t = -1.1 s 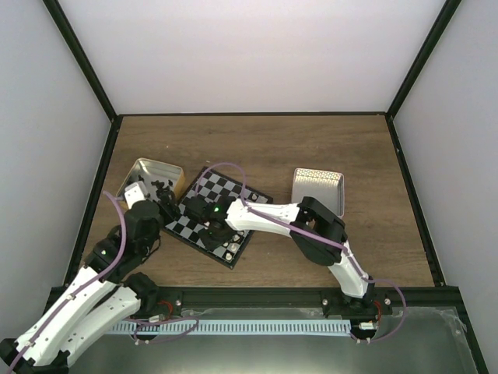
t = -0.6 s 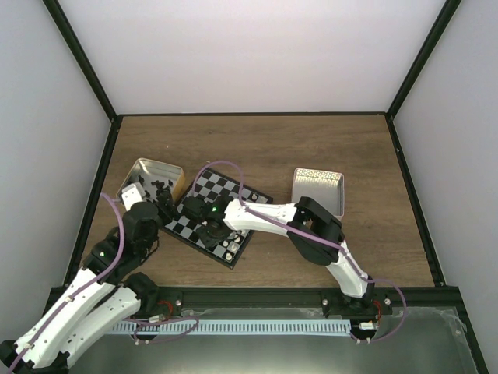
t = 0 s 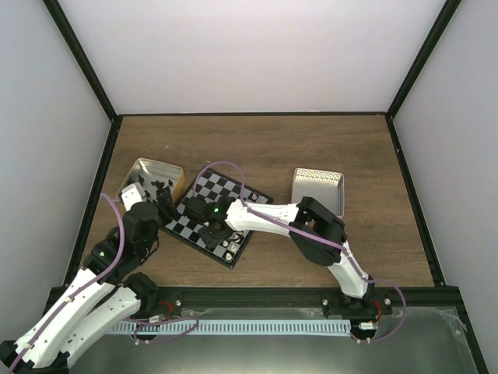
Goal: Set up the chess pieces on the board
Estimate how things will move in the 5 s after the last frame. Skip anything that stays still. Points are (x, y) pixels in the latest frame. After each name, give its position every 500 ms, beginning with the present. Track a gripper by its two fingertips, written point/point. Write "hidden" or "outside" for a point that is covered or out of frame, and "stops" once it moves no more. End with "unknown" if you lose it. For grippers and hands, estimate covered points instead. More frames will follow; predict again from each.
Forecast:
left gripper: (166, 189)/(179, 214) (166, 189)/(178, 214) (192, 189)/(194, 209) (214, 195)/(216, 205) (215, 196)/(216, 204) (210, 201)/(212, 206) (211, 225)/(210, 229) (214, 244)/(213, 248) (218, 248)/(217, 252) stops
right gripper: (205, 244)/(210, 249) (212, 240)/(216, 243) (212, 205)/(212, 210) (212, 200)/(212, 205) (212, 199)/(212, 205) (217, 207)/(215, 215) (250, 194)/(249, 206) (259, 192)/(259, 207) stops

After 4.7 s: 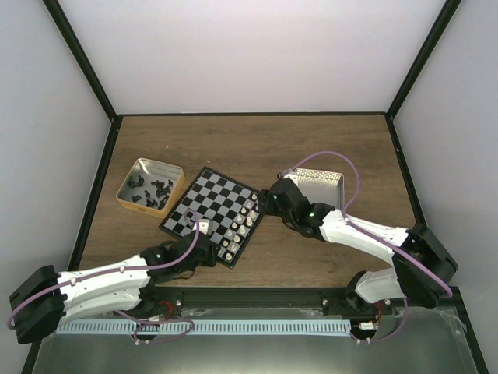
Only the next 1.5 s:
left gripper: (220, 248)/(219, 252) (220, 240)/(219, 246) (203, 201)/(210, 212) (136, 182)/(163, 184)
right gripper: (260, 194)/(259, 208) (264, 193)/(263, 208) (280, 189)/(280, 207) (310, 179)/(308, 206)

